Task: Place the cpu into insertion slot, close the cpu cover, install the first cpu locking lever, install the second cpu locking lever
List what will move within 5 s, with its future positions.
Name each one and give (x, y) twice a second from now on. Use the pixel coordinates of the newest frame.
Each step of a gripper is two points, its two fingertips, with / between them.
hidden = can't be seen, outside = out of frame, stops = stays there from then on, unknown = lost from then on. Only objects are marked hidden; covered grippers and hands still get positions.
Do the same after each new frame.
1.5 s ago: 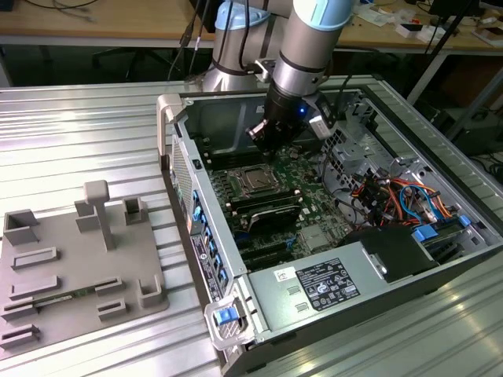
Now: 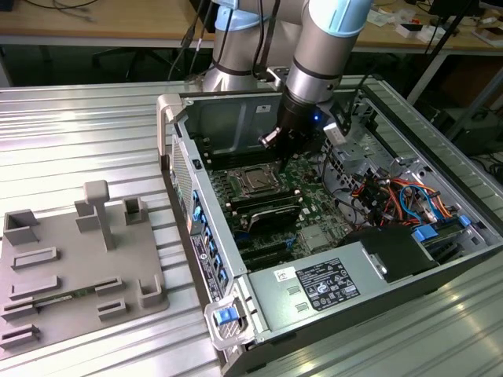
gripper: (281, 166)/(281, 166) (285, 172)/(285, 173) (286, 174)/(286, 174) (288, 178)/(288, 178) (281, 180)/(281, 181) (275, 182)/(275, 182) (269, 183)/(269, 183) (264, 184)/(264, 184) (264, 184)/(264, 184) (265, 187)/(265, 187) (263, 188)/(262, 188)

